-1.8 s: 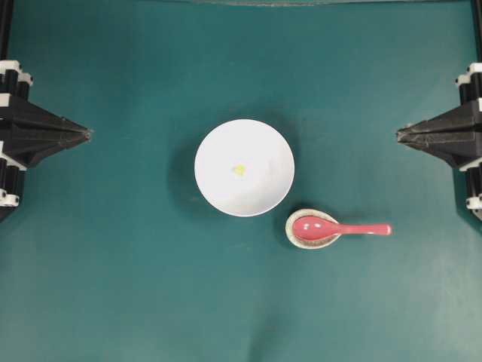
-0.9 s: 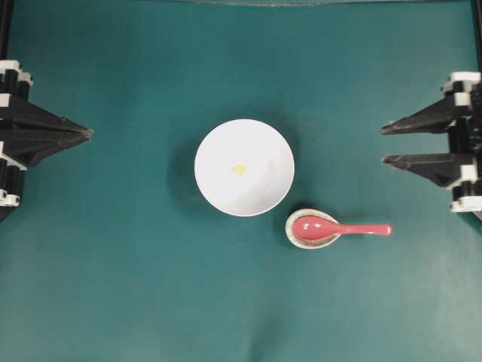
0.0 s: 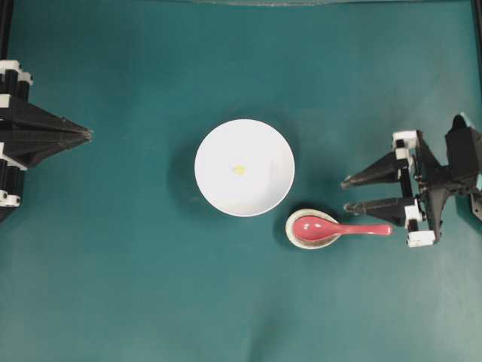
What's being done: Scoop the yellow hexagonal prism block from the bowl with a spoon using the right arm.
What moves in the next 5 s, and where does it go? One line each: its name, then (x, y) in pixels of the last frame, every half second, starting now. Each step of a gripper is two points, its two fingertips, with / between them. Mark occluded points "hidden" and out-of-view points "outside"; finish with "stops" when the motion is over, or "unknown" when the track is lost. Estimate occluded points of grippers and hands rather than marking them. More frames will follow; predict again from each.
red spoon: (337, 228) (337, 228) (337, 228) (337, 228) (337, 228) (333, 228) (323, 218) (306, 194) (290, 169) (282, 170) (273, 172)
robot's right gripper: (353, 216)/(348, 174) (355, 245)/(349, 204) (354, 247)/(350, 207) (356, 250)/(351, 210) (354, 245)/(351, 214) (351, 241)/(348, 216) (342, 234)/(341, 208) (320, 202)/(322, 176) (302, 172)/(306, 148) (285, 179)/(289, 155) (279, 180)/(283, 156)

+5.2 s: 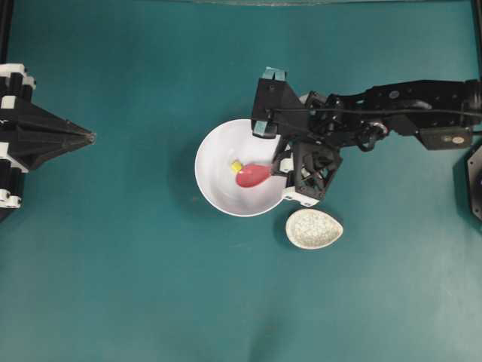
red spoon: (267, 172) (247, 162) (250, 158) (269, 164) (279, 167) (268, 164) (254, 160) (244, 156) (237, 141) (234, 124) (258, 121)
yellow hexagonal block: (236, 166) (241, 171) (255, 188) hidden (242, 170) (233, 168) (223, 165) (212, 160) (205, 143) (203, 124) (234, 122)
robot's right gripper: (270, 177)/(275, 154) (252, 167)/(257, 143) (251, 159)/(257, 136) (292, 177)/(297, 153) (289, 174)/(294, 151) (273, 173)/(278, 150) (254, 165)/(260, 142) (245, 161)/(251, 138) (239, 152)/(245, 128) (251, 136)/(256, 109) (283, 136)/(286, 105)

